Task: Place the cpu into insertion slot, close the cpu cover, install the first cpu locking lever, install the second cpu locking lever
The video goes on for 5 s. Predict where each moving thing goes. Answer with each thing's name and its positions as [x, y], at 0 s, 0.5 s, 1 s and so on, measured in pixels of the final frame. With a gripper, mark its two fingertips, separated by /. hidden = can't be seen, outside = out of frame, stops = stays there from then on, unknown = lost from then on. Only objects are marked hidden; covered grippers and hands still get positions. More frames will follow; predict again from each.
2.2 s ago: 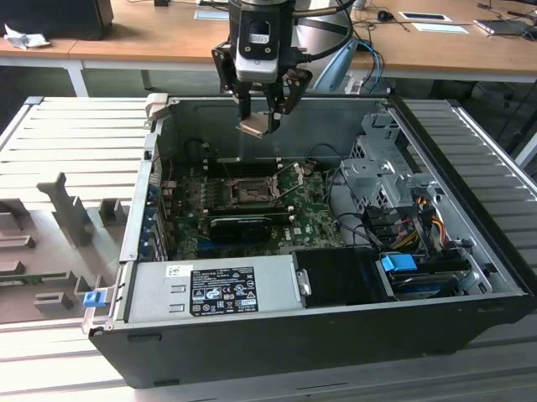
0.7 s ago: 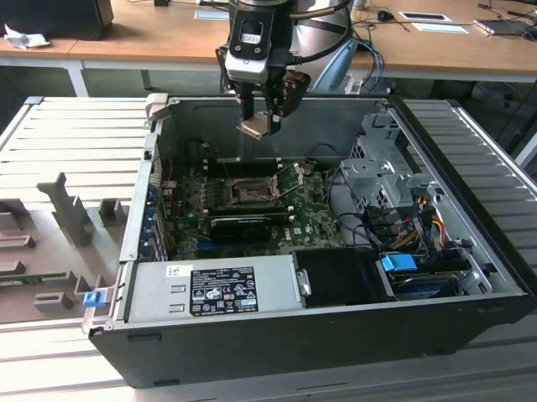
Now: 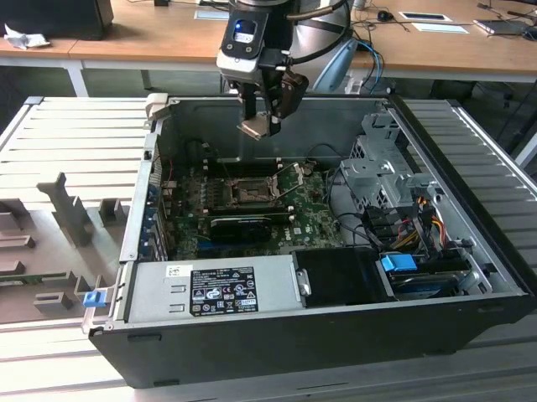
silver cpu chip: [256, 126] [256, 128] [256, 129] [256, 131] [256, 131] [256, 133] [256, 134] [256, 135] stops
gripper: [273, 142]/[252, 129] [273, 144]/[253, 130] [273, 146]/[253, 132] [272, 147]/[253, 132] [272, 147]/[253, 133] [272, 148]/[254, 133] [272, 151]/[254, 136] [272, 152]/[254, 137] stops

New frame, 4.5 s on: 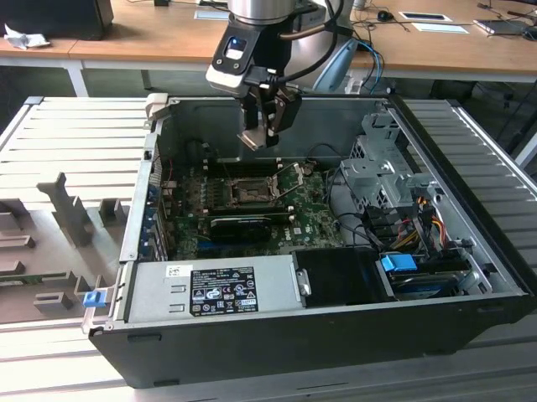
silver cpu chip: [256, 137] [256, 139] [256, 140] [256, 142] [255, 143] [255, 145] [255, 146] [255, 147] stops
gripper: [272, 154]/[254, 139] [272, 155]/[254, 140] [271, 157]/[254, 142] [271, 159]/[254, 143] [271, 160]/[254, 145] [271, 162]/[254, 146] [271, 163]/[254, 148] [271, 164]/[254, 149] stops

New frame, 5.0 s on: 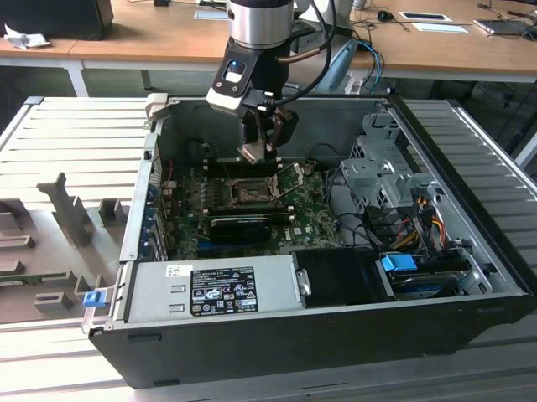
silver cpu chip: [255, 151] [255, 152] [255, 154] [255, 156] [254, 158] [254, 160] [254, 161] stops
gripper: [271, 168]/[254, 152] [271, 169]/[254, 154] [271, 170]/[254, 155] [271, 171]/[254, 156] [270, 175]/[255, 159] [270, 176]/[256, 160] [269, 179]/[258, 162] [268, 180]/[259, 162] stops

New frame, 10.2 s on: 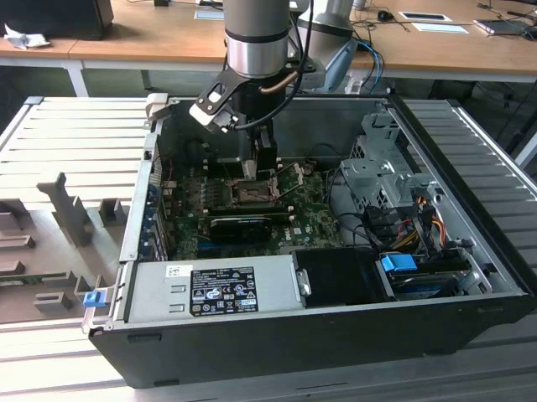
silver cpu chip: [254, 169] [254, 171] [253, 172] [253, 174] [251, 177] [250, 180] [249, 183] [249, 186] [249, 189] stops
gripper: [266, 188]/[261, 170] [266, 190]/[261, 172] [265, 192]/[261, 174] [264, 193]/[260, 175] [262, 196]/[258, 178] [259, 197]/[255, 179] [258, 202]/[255, 184] [259, 206]/[256, 188] stops

